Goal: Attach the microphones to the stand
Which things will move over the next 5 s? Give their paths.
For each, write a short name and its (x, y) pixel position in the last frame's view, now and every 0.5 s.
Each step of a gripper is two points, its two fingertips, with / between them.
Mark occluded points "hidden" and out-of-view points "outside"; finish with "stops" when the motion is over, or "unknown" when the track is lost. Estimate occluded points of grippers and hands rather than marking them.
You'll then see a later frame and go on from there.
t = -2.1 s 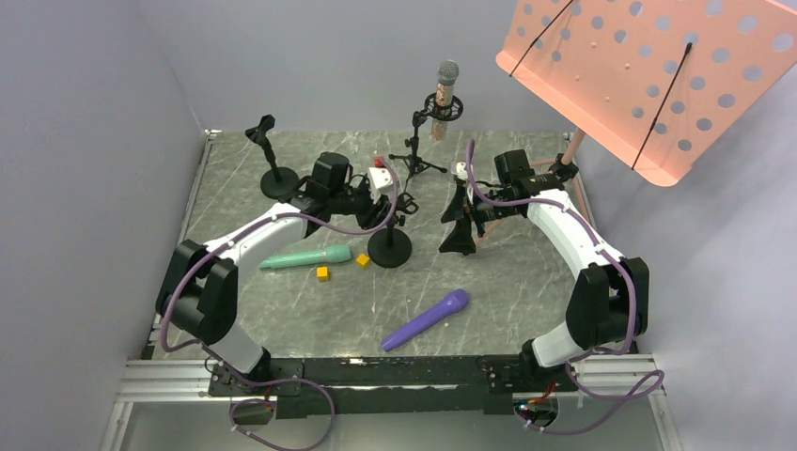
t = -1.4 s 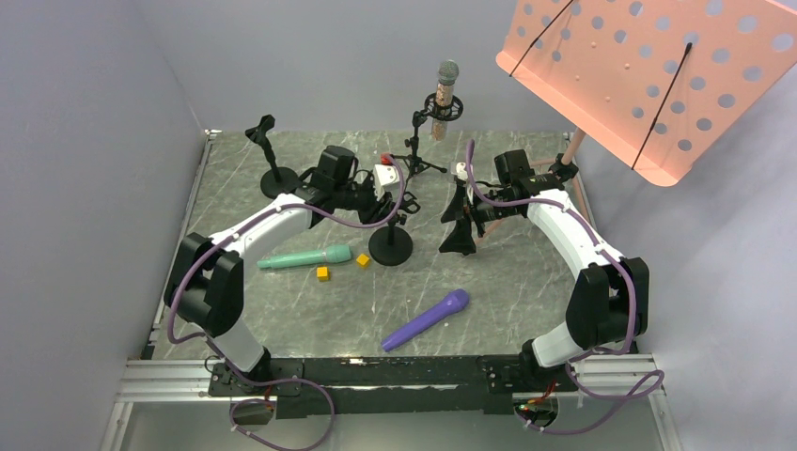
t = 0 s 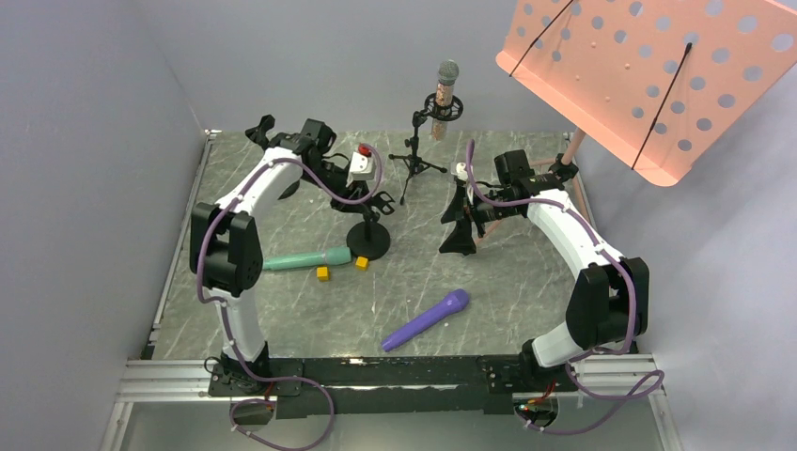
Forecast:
purple microphone: (428, 319) (428, 319) (428, 319) (428, 319) (428, 319) (428, 319) (427, 318) (405, 319) (380, 271) (401, 225) (423, 206)
robot's left gripper: (374, 204)/(372, 213) (362, 181)/(367, 213) (333, 192)/(356, 212) (392, 266)/(403, 299) (432, 285)/(435, 321) (431, 303)/(443, 331) (430, 300)/(442, 318) (422, 306)/(430, 316) (385, 253)/(395, 259) (404, 200)/(415, 204) (429, 189)/(438, 195)
robot's right gripper: (439, 249)/(441, 221) (439, 249)/(441, 221) (439, 249)/(441, 221) (439, 248)/(441, 221) (443, 245)/(446, 218) (445, 244)/(449, 217) (446, 243)/(450, 217) (447, 243)/(451, 216) (442, 241)/(445, 215) (423, 251)/(416, 230) (418, 243)/(409, 228)

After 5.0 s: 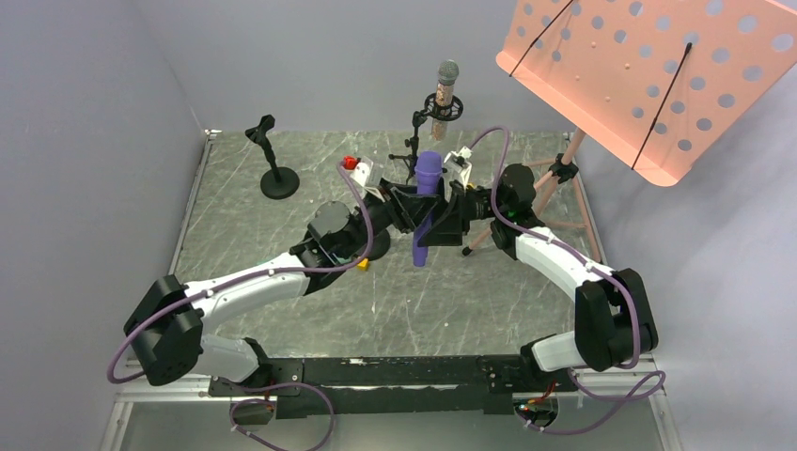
purple microphone: (425, 206) (423, 207) (415, 219) (413, 225) (413, 226) (413, 226) (411, 227) (391, 228) (339, 200) (335, 170) (341, 160)
robot's left gripper: (430, 189)/(439, 195) (421, 189)/(433, 198) (407, 191)/(422, 212) (410, 201)/(421, 215) (415, 207)/(422, 217) (415, 214)/(421, 223) (417, 214)/(421, 220) (394, 218)/(398, 225) (337, 190)/(346, 197) (333, 157)/(342, 164) (341, 147)/(350, 154)
robot's right gripper: (417, 241)/(409, 228) (411, 238)/(408, 232) (406, 246)/(404, 238) (408, 256)/(406, 247) (408, 256)/(406, 248) (408, 256)/(406, 248) (408, 257)/(406, 244) (417, 255)/(414, 231) (424, 242)/(424, 219) (395, 203)/(395, 202) (389, 200)/(389, 200)

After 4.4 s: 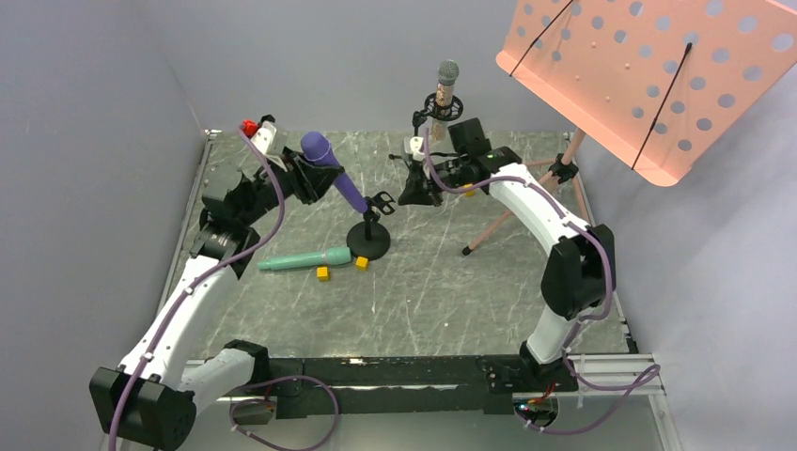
purple microphone: (334, 171) (341, 161) (346, 155) (350, 155) (355, 159) (357, 162) (359, 163) (362, 162) (367, 162) (373, 182) (377, 190)
robot's left gripper: (333, 159)/(342, 166) (341, 148)/(349, 155) (346, 143)/(354, 150) (349, 144)/(357, 150) (354, 148)/(361, 154) (357, 152)/(364, 158) (360, 153)/(367, 160) (364, 153)/(370, 160) (367, 153)/(373, 161) (372, 175)/(378, 182) (375, 183)/(381, 189)
robot's right gripper: (398, 202)/(398, 202) (389, 200)/(389, 200) (386, 202)/(386, 200) (386, 207)/(385, 199) (386, 208)/(386, 198) (387, 208)/(386, 198) (388, 208)/(388, 197) (391, 208)/(391, 197) (398, 213)/(399, 200) (398, 222)/(398, 209) (400, 223)/(400, 211)

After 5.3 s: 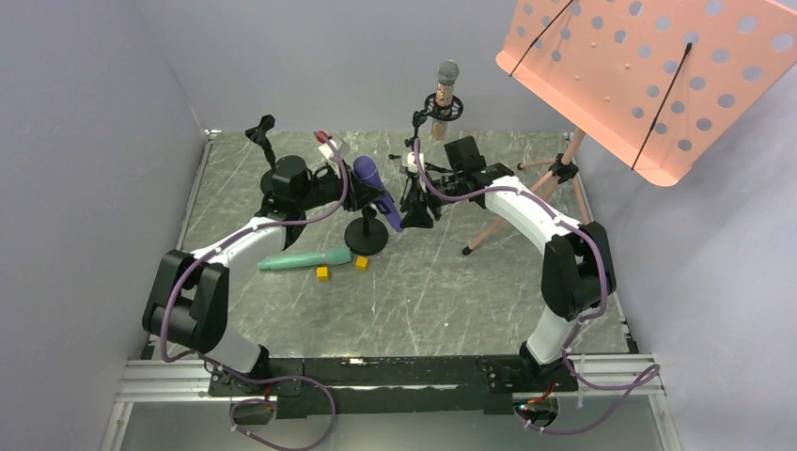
purple microphone: (379, 193) (380, 196) (379, 197) (379, 197) (379, 197) (379, 197) (375, 185) (369, 155) (373, 134) (384, 137) (384, 137)
black round-base mic stand with ring clip: (367, 224) (367, 224) (367, 224) (367, 224) (367, 224) (367, 224) (368, 213) (370, 183) (373, 161) stops
robot's left gripper: (376, 185)/(383, 192) (377, 189)/(383, 195) (358, 189)/(376, 200) (307, 192)/(335, 213) (284, 230)/(316, 248) (276, 227)/(310, 244) (273, 226)/(308, 243) (267, 227)/(303, 243) stops
robot's right gripper: (400, 225)/(400, 211) (401, 230)/(402, 213) (403, 232)/(404, 212) (396, 215)/(400, 183) (378, 211)/(383, 181) (371, 214)/(374, 193) (370, 206)/(372, 193) (362, 157)/(367, 145) (359, 141)/(366, 131) (357, 147)/(373, 124) (366, 131)/(383, 102)

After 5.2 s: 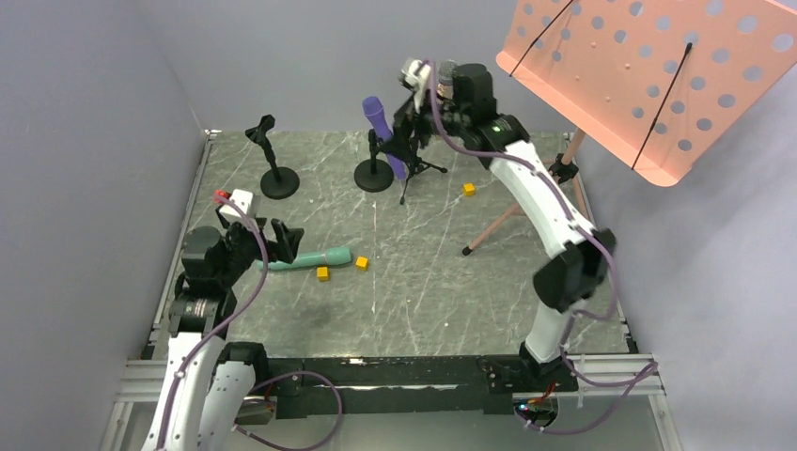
black round-base mic stand with spring clip: (274, 163) (274, 163) (274, 163) (274, 163) (275, 163) (276, 162) (288, 169) (318, 191) (349, 213) stops
robot's left gripper: (266, 219)/(301, 228) (240, 168)/(270, 161) (228, 131)/(256, 130) (259, 116)/(276, 122) (262, 123)/(276, 129) (269, 121)/(275, 123) (288, 132)/(293, 135) (331, 163)/(335, 167) (351, 182)/(354, 186) (349, 175)/(365, 194) (297, 176)/(327, 204)
robot's right gripper: (378, 147)/(394, 116) (410, 250)/(413, 222) (410, 253)/(409, 227) stops

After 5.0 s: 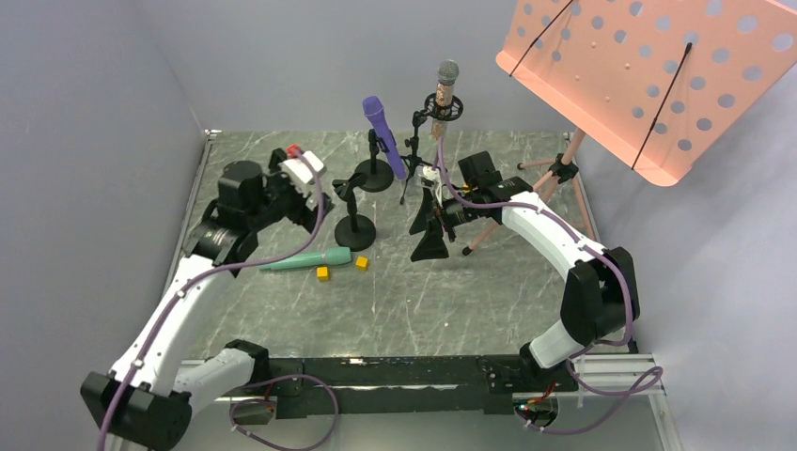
green microphone: (306, 259) (306, 259) (306, 259) (306, 260) (306, 255) (317, 248) (351, 240) (393, 238) (410, 239) stops
robot's left gripper: (304, 175)/(332, 204) (288, 221)/(309, 251) (301, 246)/(310, 271) (309, 254)/(313, 270) (309, 255)/(311, 264) (313, 248)/(316, 259) (353, 234)/(359, 243) (402, 236)/(406, 245) (417, 235)/(420, 244) stops
robot's right gripper: (411, 257)/(409, 233) (411, 258)/(410, 233) (412, 259)/(410, 234) (412, 259)/(410, 233) (414, 257)/(412, 232) (414, 257)/(412, 231) (412, 258)/(409, 232) (407, 250)/(401, 224) (406, 239)/(398, 219) (403, 232)/(397, 212) (402, 233)/(396, 213)

